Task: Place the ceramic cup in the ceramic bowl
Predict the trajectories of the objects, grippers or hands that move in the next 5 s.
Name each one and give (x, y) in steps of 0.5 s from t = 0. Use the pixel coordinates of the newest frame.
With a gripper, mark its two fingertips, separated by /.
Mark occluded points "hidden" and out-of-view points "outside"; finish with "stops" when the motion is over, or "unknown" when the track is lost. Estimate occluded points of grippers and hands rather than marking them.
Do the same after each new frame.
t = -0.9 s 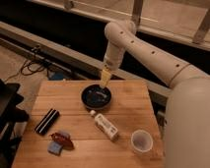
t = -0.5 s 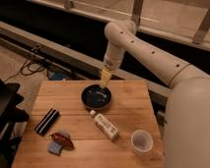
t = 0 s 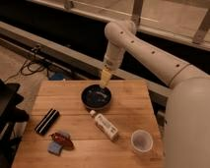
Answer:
robot's right gripper: (103, 87)/(112, 74) (103, 87)/(112, 74) (103, 88)/(112, 74) (109, 90)/(118, 76) (113, 90)/(122, 76) (113, 90)/(123, 76) (114, 91)/(124, 76) (115, 91)/(124, 76) (115, 92)/(124, 76) (116, 93)/(125, 77) (119, 113)/(127, 95)

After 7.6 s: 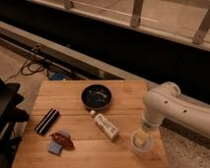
white ceramic cup: (142, 142) (141, 142) (141, 142) (141, 142) (136, 136) (131, 130) (126, 124) (121, 118) (116, 112) (111, 106) (106, 101)
robot's right gripper: (138, 143)/(148, 122) (141, 142)/(153, 123) (143, 141)/(154, 127) (143, 138)/(151, 128) (143, 125)/(145, 123) (138, 113)/(139, 111) (133, 104)/(134, 102) (125, 100)/(126, 98) (117, 95)/(118, 93) (115, 93)/(116, 91) (105, 81)/(106, 79)

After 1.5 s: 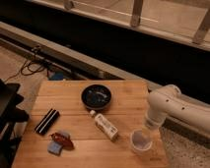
white ceramic cup: (141, 142) (136, 136) (131, 130) (126, 124) (121, 118) (116, 112) (111, 106) (106, 101) (101, 95) (96, 89) (92, 83)
robot's right gripper: (143, 138)/(151, 128) (143, 125)/(145, 123) (138, 113)/(139, 111) (133, 104)/(134, 102) (125, 100)/(126, 98) (117, 95)/(118, 93) (115, 93)/(116, 91) (105, 81)/(106, 79) (95, 75)/(96, 73) stops

